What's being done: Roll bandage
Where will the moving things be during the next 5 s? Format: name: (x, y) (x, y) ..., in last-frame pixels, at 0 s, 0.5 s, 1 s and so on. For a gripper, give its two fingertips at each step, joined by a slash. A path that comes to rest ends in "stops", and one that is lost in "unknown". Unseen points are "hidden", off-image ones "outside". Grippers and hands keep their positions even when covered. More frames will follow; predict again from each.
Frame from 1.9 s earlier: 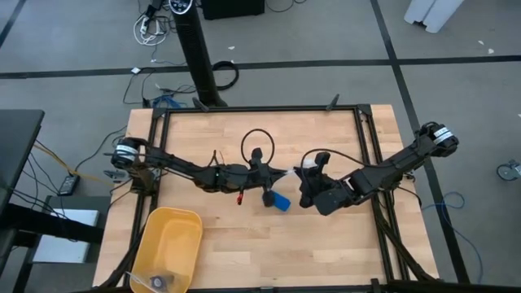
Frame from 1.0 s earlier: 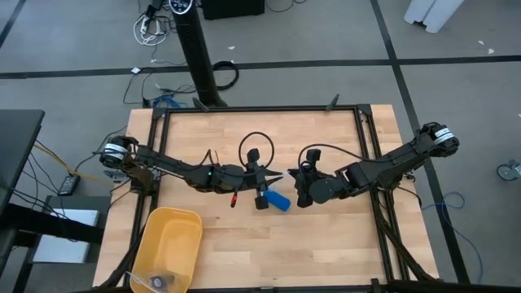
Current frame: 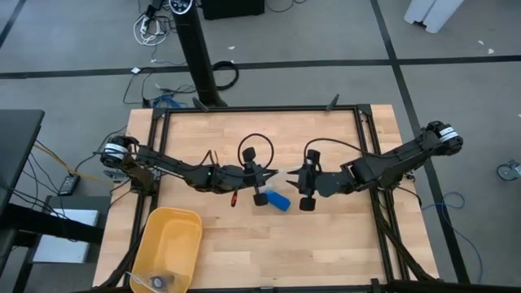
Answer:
robot's right gripper: (287, 181)/(288, 174) (282, 176)/(283, 169) (282, 173)/(283, 172) (285, 175)/(285, 175) (287, 177)/(287, 176) (286, 177)/(286, 169) (282, 175)/(283, 172) (286, 175)/(287, 174) (297, 179)/(297, 178) (306, 180)/(306, 179) (306, 179)/(307, 172)

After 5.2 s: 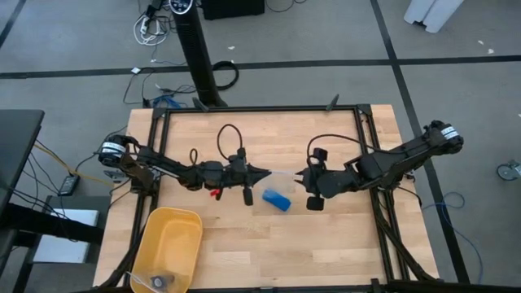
robot's right gripper: (296, 180)/(297, 174) (285, 176)/(285, 175) (287, 173)/(287, 173) (287, 172)/(287, 172) (285, 171)/(285, 171) (291, 174)/(291, 170) (292, 186)/(292, 177) (288, 183)/(289, 174) (288, 183)/(288, 174) (284, 188)/(284, 180) (287, 180)/(287, 179)

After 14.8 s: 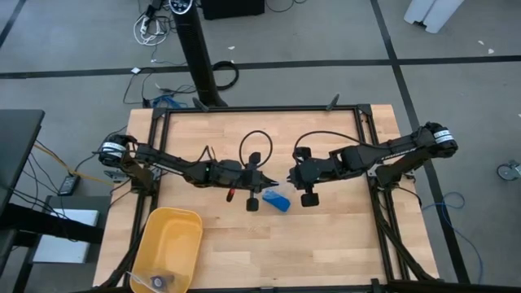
robot's right gripper: (288, 181)/(288, 178) (287, 184)/(286, 183) (286, 191)/(284, 188) (285, 182)/(285, 179) (282, 176)/(282, 172) (280, 174)/(279, 170) (282, 182)/(280, 177) (281, 183)/(281, 183) (280, 189)/(280, 189) (280, 185)/(280, 184) (282, 184)/(280, 177)

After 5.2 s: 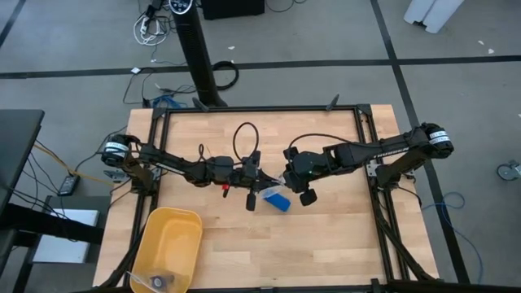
clear plastic zip bag: (280, 183) (281, 181) (280, 180) (279, 180) (277, 179) (278, 180) (276, 184) (274, 178) (274, 173) (274, 172) (274, 177)
robot's left gripper: (280, 184)/(280, 184) (278, 181)/(278, 181) (267, 176)/(267, 177) (262, 174)/(262, 174) (262, 176)/(262, 176) (262, 175)/(262, 175) (262, 175)/(262, 176) (262, 170)/(262, 174) (262, 172)/(262, 176) (255, 165)/(256, 172) (254, 174)/(255, 183)
robot's right gripper: (282, 184)/(280, 177) (289, 181)/(288, 173) (299, 179)/(298, 171) (301, 174)/(302, 167) (301, 173)/(302, 165) (302, 173)/(302, 166) (291, 177)/(291, 177) (292, 176)/(292, 176) stops

